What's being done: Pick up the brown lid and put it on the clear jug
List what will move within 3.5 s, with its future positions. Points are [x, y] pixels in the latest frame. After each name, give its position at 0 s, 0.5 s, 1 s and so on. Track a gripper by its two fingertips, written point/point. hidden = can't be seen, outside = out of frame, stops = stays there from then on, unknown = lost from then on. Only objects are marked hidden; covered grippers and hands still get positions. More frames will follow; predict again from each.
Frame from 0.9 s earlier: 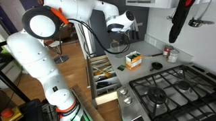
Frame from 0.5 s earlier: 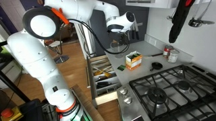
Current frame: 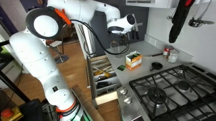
gripper: [117, 40]/[109, 36] [117, 40]/[109, 36] [118, 40]/[110, 35] [119, 39]/[112, 35] [119, 40]/[112, 36] [119, 41]/[112, 37] [120, 40]/[112, 36] [124, 35]/[115, 32]

